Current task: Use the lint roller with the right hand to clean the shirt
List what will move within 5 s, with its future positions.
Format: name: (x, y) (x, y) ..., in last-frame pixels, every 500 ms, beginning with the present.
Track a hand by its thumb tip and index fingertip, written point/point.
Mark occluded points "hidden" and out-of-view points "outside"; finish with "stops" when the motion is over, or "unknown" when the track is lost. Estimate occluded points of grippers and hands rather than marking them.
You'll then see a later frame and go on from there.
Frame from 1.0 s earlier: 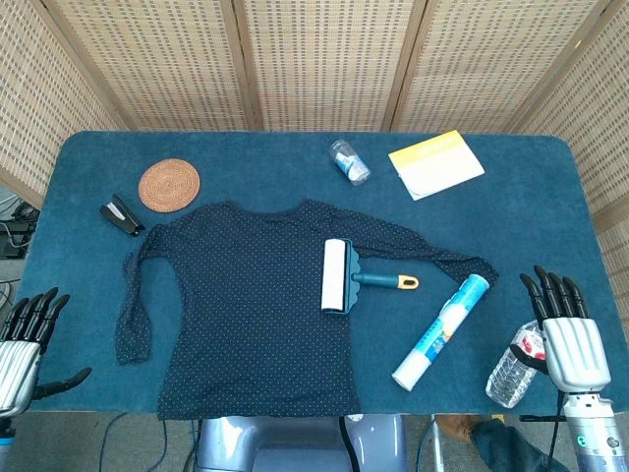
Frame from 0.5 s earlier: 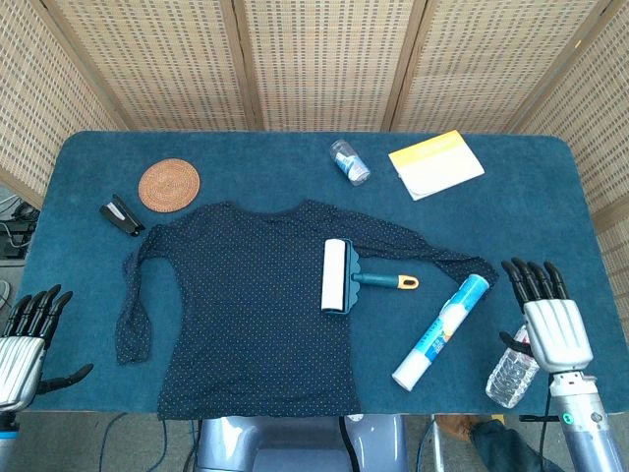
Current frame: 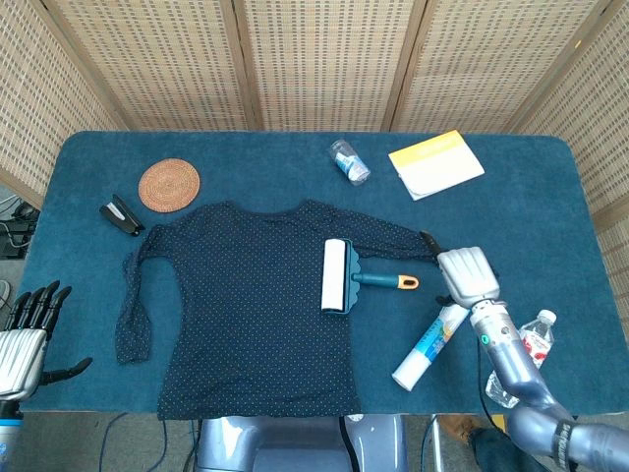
teal lint roller with white roll: (356, 277) (356, 277) (356, 277) (356, 277) (354, 274) (348, 260) (345, 243) (323, 257) (293, 293) (283, 323) (281, 335)
right robot hand: (436, 299)/(422, 232) (383, 292)/(356, 248) (382, 286)/(360, 253) (383, 286)/(378, 268) (379, 283)/(374, 265) (372, 265)/(360, 246) (369, 236)/(352, 223) (345, 239)/(331, 229) (316, 269)/(303, 263) (313, 305)/(294, 291) (310, 315)/(290, 303)

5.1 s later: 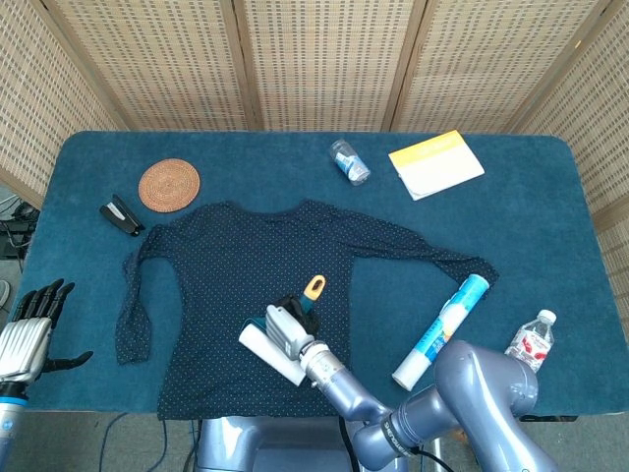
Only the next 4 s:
teal lint roller with white roll: (281, 337) (327, 270) (327, 273) (295, 311) (292, 323) (328, 283) (360, 256) stops
right robot hand: (310, 318)/(289, 306) (353, 255)/(334, 245) (352, 256)/(334, 246) (322, 290)/(303, 282) (320, 301)/(300, 293) (355, 264)/(335, 256) (388, 236)/(365, 225) (397, 236)/(358, 210) (427, 252)/(408, 208)

